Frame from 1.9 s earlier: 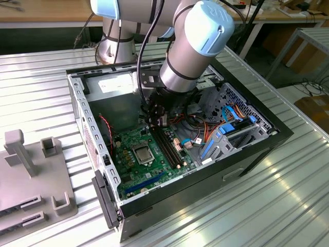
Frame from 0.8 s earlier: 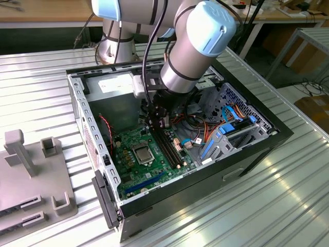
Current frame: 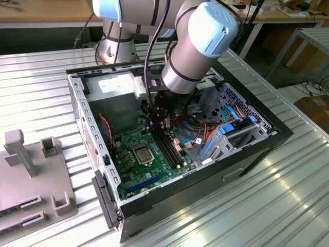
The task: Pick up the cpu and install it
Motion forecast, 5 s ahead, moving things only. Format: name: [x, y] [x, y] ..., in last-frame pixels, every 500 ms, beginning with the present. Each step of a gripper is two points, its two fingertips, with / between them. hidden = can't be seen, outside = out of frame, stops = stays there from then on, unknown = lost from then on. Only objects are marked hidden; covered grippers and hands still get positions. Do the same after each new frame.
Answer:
gripper: [149, 125]/[149, 125] [150, 126]/[150, 126] [151, 126]/[151, 126] [151, 125]/[151, 125] [150, 126]/[150, 126] [149, 126]/[149, 126] [150, 128]/[150, 128] [151, 129]/[151, 129] [152, 132]/[152, 132] [155, 133]/[155, 134] [158, 133]/[158, 133]

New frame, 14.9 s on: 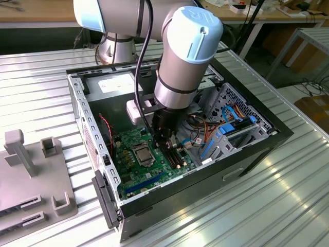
metal CPU socket lever: [150, 145] [151, 146] [151, 147] [151, 148] [151, 148] [151, 149] [151, 149] stops
gripper: [156, 147]/[156, 147] [157, 149]/[157, 149] [158, 152]/[158, 152] [158, 153]/[158, 153] [158, 153]/[158, 154] [158, 154]/[158, 154] [159, 154]/[159, 154] [159, 155]/[159, 155] stops

